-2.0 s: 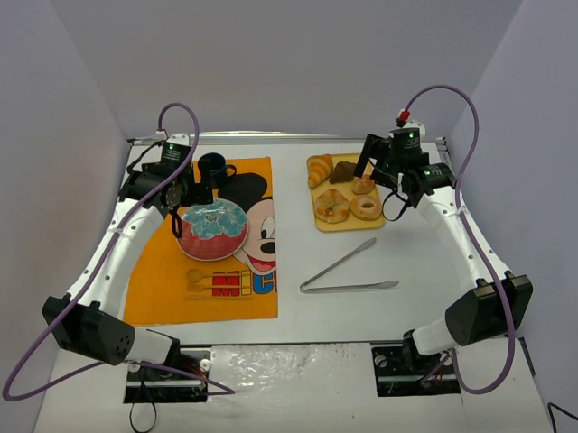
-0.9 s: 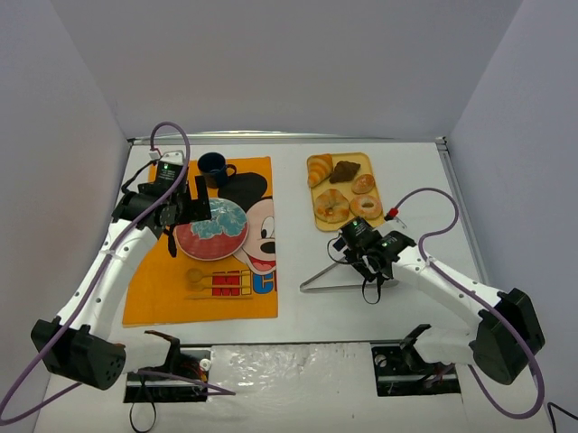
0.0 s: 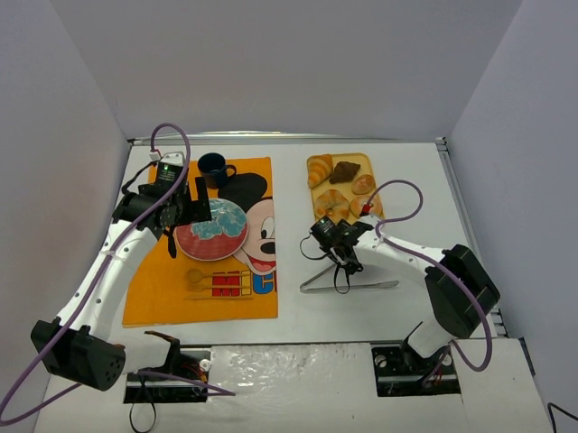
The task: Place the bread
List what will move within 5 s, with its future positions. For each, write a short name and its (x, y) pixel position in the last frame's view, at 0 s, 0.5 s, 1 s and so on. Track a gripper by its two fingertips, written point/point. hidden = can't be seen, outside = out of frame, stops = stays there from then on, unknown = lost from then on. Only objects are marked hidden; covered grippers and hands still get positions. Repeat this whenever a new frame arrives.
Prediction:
metal tongs: (348, 274) (348, 274) (345, 270) (348, 266) (361, 268) (370, 271) stops
right gripper: (346, 257)/(351, 262) (343, 257)/(348, 262) (336, 252)/(342, 256) (340, 249)/(347, 252) (352, 251)/(358, 254) (359, 248)/(370, 253) (354, 239)/(388, 259) (357, 253)/(398, 279) (357, 253)/(397, 281) (355, 250)/(394, 279) (351, 253)/(391, 280)

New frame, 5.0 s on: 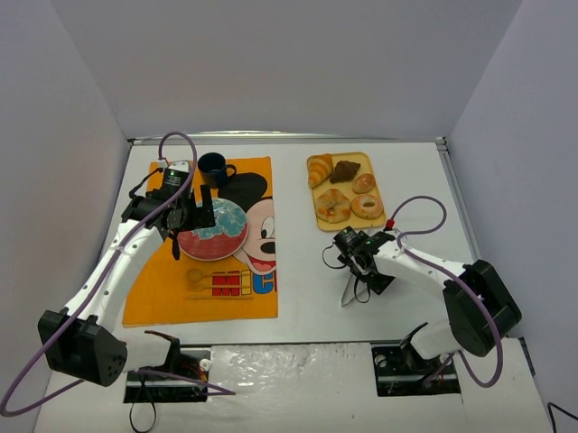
metal tongs: (368, 269) (366, 269) (367, 270) (368, 259) (368, 236) (366, 228) (346, 208) (322, 186) (320, 173) stops
right gripper: (350, 253)/(391, 280) (357, 257)/(389, 279) (365, 265)/(380, 275) (367, 252)/(382, 263) (364, 228)/(380, 237) (361, 220)/(378, 227) (338, 202)/(356, 206) (309, 181)/(336, 183) (305, 166)/(335, 170) stops

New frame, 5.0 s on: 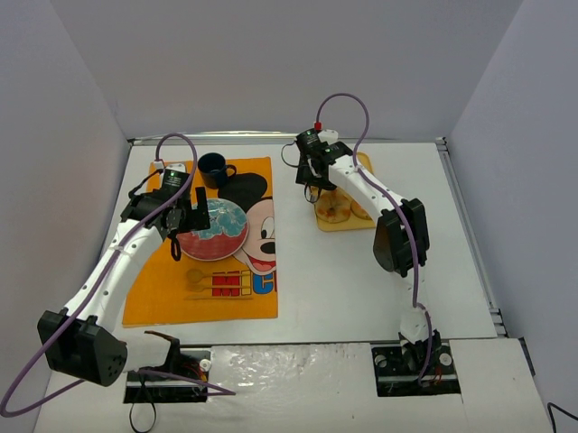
metal tongs: (317, 171) (318, 171) (318, 171) (319, 171) (321, 170) (322, 171) (322, 172) (323, 169) (326, 165) (300, 175) (277, 196)
golden croissant: hidden hidden hidden hidden hidden hidden hidden hidden hidden (283, 170) (266, 187)
right gripper: (303, 166)/(332, 170) (303, 166)/(333, 170) (303, 166)/(333, 170) (305, 165)/(334, 169) (306, 164)/(335, 168) (309, 165)/(336, 169) (311, 169)/(333, 171) (313, 164)/(335, 167) (316, 158)/(338, 161) (292, 169)/(313, 168) (270, 191)/(290, 185)

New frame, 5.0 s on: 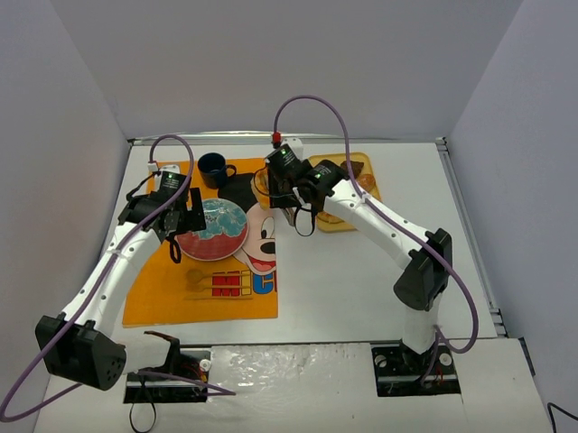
metal tongs: (277, 196) (245, 230) (239, 235) (238, 235) (237, 231) (276, 212) (344, 223) (375, 236) (387, 247) (386, 257) (378, 262)
golden croissant: (266, 187) (230, 224) (227, 228) stops
right gripper: (270, 191)/(290, 185) (236, 231)/(255, 220) (230, 235)/(249, 225) (226, 234)/(251, 221) (220, 229)/(252, 214) (266, 207)/(292, 196) (332, 217)/(359, 218) (362, 228)/(391, 238) (372, 240)/(405, 256) (369, 245)/(407, 267) (358, 243)/(405, 267)

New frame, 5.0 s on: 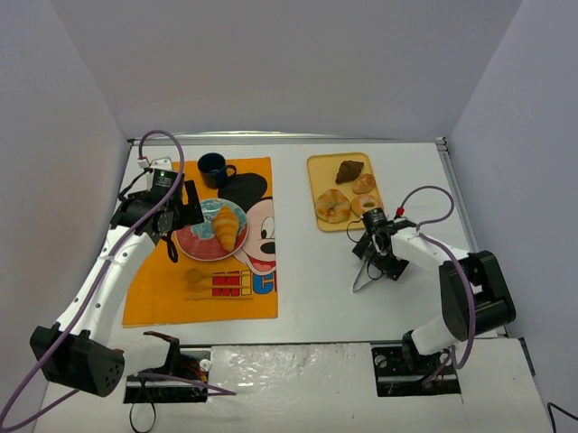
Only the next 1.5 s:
right gripper: (358, 244)/(406, 268) (356, 228)/(403, 255) (331, 186)/(385, 199) (320, 173)/(377, 182)

